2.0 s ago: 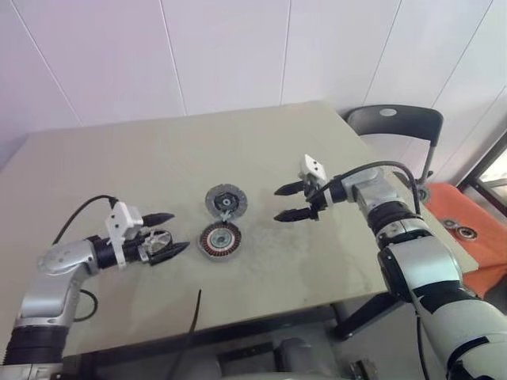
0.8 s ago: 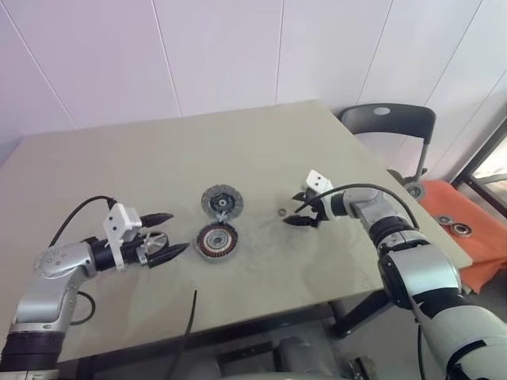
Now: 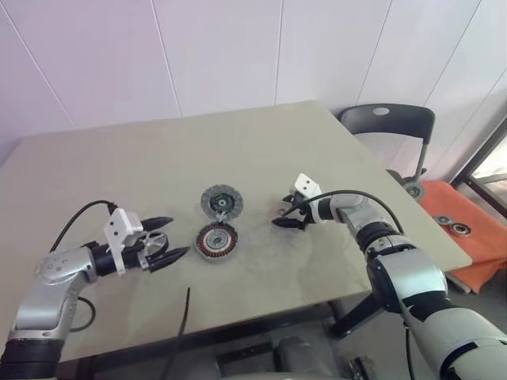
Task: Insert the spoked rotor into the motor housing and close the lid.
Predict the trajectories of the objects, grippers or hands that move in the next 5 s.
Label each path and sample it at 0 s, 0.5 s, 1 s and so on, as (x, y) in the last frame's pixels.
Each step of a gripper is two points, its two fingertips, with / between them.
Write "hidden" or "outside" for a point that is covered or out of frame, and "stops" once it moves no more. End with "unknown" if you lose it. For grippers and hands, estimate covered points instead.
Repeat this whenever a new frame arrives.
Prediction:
small metal bearing: (282, 212) (282, 212) (282, 212) (282, 212) (281, 213) (280, 213) (252, 213) (228, 225) (218, 239) stops
left gripper: (174, 219)/(190, 248) (173, 216)/(190, 243) (173, 214)/(190, 241) (172, 216)/(190, 244) (172, 219)/(189, 247) (172, 222)/(189, 250) (170, 226)/(187, 253) (169, 227)/(186, 256) (165, 233)/(181, 265) stops
right gripper: (282, 199)/(271, 222) (281, 205)/(273, 221) (280, 207)/(275, 220) (279, 209)/(275, 218) (279, 210)/(275, 218) (278, 211)/(275, 218) (249, 209)/(249, 217) (225, 220)/(226, 229) (215, 235)/(215, 242) (215, 236)/(214, 242) (212, 236)/(211, 243)

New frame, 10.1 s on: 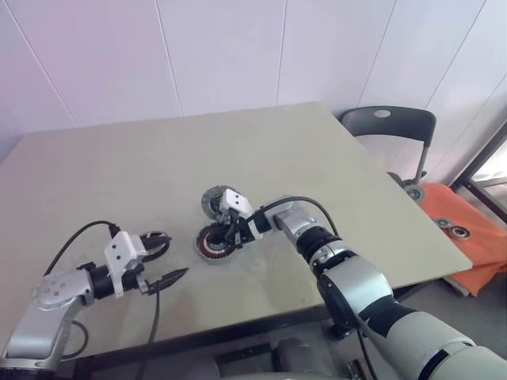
left gripper: (172, 238)/(189, 268) (172, 237)/(190, 267) (173, 235)/(190, 265) (168, 244)/(186, 273) (153, 253)/(175, 282) (148, 256)/(173, 282) (138, 269)/(168, 285) (133, 275)/(164, 275) (148, 270)/(174, 260) (151, 259)/(173, 247) (154, 250)/(169, 237)
right gripper: (208, 237)/(208, 241) (207, 231)/(207, 235) (206, 223)/(206, 227) (209, 226)/(210, 229) (218, 233)/(219, 236) (250, 224)/(250, 228) (246, 222)/(247, 225) (243, 224)/(243, 227) (245, 224)/(246, 227) stops

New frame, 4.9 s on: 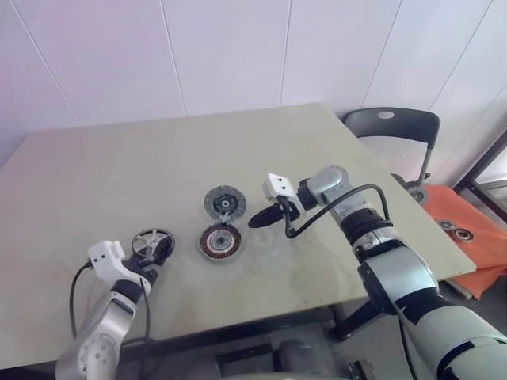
spoked rotor: (153, 245) (157, 243) (157, 243) (165, 239) (184, 233) (204, 227) (206, 232) (208, 237) (212, 235) (215, 232) (220, 233)
left gripper: (154, 250)/(170, 237) (158, 248)/(166, 240) (160, 247)/(167, 240) (168, 243)/(173, 237) (188, 238)/(191, 232) (208, 234)/(210, 227) (210, 237)/(211, 231) (211, 241)/(212, 236) (215, 239)/(216, 233) (219, 236)/(220, 230) (223, 237)/(224, 231)
right gripper: (248, 223)/(249, 226) (250, 224)/(250, 227) (250, 224)/(251, 227) (251, 224)/(252, 227) (254, 224)/(255, 227) (257, 223)/(257, 226) (261, 218)/(262, 221) (265, 211)/(265, 215) (267, 219)/(268, 223) (269, 226)/(270, 230) (270, 227)/(271, 231)

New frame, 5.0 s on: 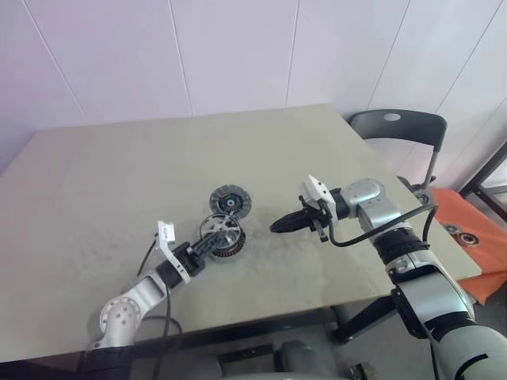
spoked rotor: (220, 233) (224, 233) (223, 232) (225, 231) (230, 232) (227, 232) (223, 239) (220, 241) (230, 238) stops
left gripper: (223, 237)/(224, 231) (227, 237)/(228, 231) (227, 236)/(228, 230) (228, 235)/(230, 229) (234, 236)/(235, 230) (231, 235)/(233, 229) (230, 233)/(227, 222) (217, 239)/(216, 232) (193, 236)/(195, 230) (184, 243)/(189, 244) (175, 258)/(189, 286)
right gripper: (270, 227)/(271, 231) (269, 229)/(270, 233) (269, 228)/(270, 231) (269, 229)/(269, 232) (272, 230)/(273, 234) (271, 232)/(272, 235) (271, 232)/(272, 235) (269, 232)/(270, 235) (270, 233)/(271, 236) (260, 214)/(261, 217) (250, 222)/(251, 227)

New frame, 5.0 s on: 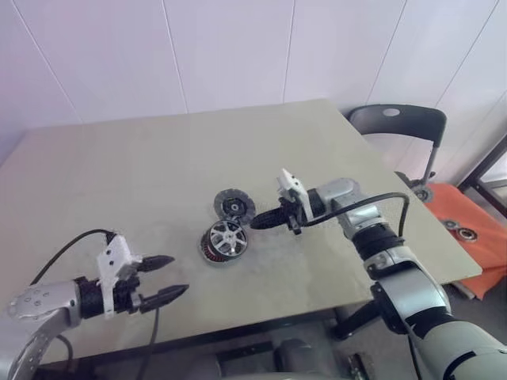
round gray housing lid: (234, 207) (234, 207) (234, 207) (234, 207) (229, 207) (219, 207) stops
left gripper: (175, 258)/(189, 286) (177, 246)/(190, 276) (177, 237)/(190, 265) (176, 237)/(190, 264) (177, 237)/(191, 262) stops
right gripper: (250, 222)/(251, 227) (250, 219)/(254, 234) (231, 228)/(235, 236) (227, 242)/(229, 246) (219, 244)/(220, 248) (208, 237)/(209, 241) (210, 233)/(212, 237) (210, 229)/(211, 233) (205, 231)/(206, 235) (212, 229)/(213, 234) (212, 229)/(213, 233)

